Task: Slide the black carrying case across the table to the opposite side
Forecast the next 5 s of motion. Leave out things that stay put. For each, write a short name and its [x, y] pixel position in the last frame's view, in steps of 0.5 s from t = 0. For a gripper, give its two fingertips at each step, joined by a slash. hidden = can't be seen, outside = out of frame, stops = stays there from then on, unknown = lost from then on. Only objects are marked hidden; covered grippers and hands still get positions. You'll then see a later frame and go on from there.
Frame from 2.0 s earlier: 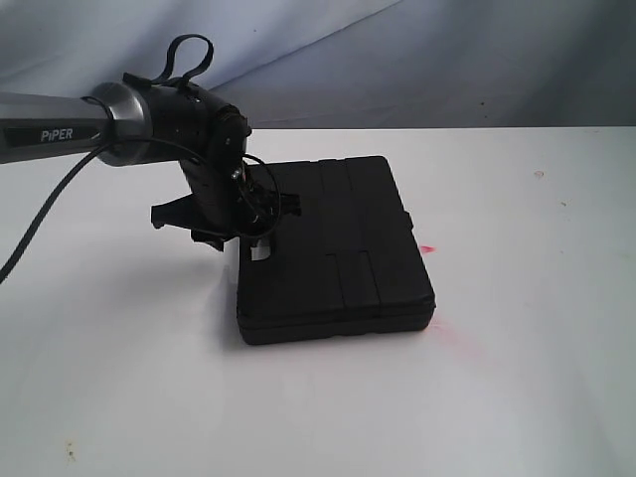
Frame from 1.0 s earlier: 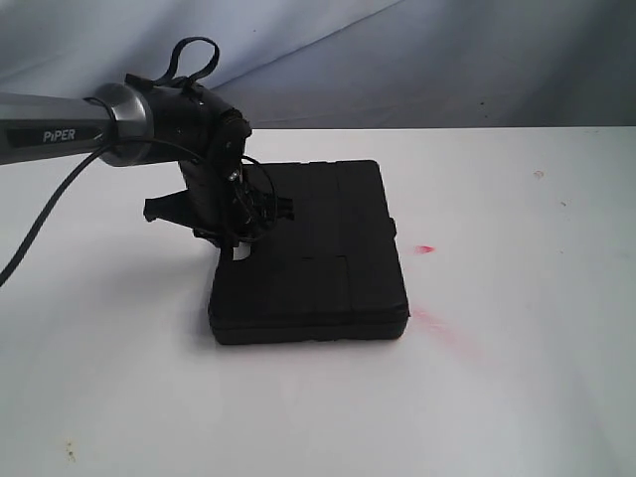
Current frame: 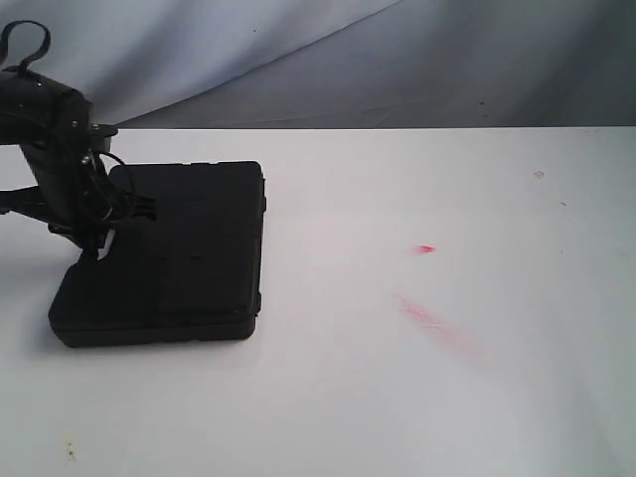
black carrying case: [166, 250] [94, 253] [57, 252] [84, 247] [107, 244] [110, 244] stops
robot's left gripper: [94, 243]/[107, 244] outside/[13, 249] outside [7, 243]/[20, 242] [39, 238]/[51, 237] [41, 238]/[53, 237] [41, 238]/[54, 237] [41, 238]/[54, 237] [33, 231]/[62, 228] [17, 196]/[42, 195] [23, 184]/[23, 184]

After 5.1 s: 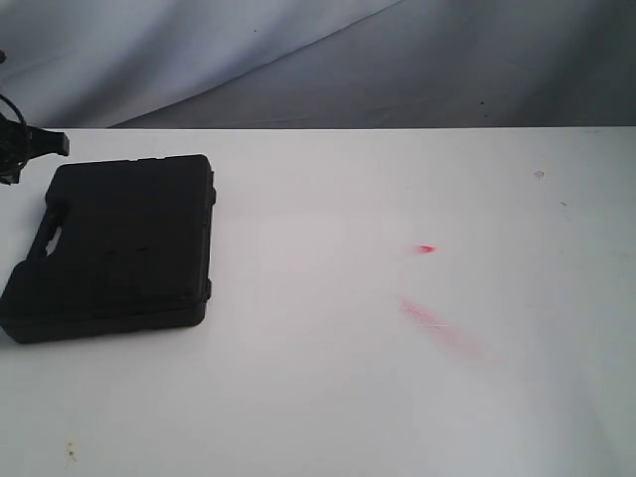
robot's left gripper: [21, 181]/[21, 181] outside outside outside outside outside outside outside outside stops

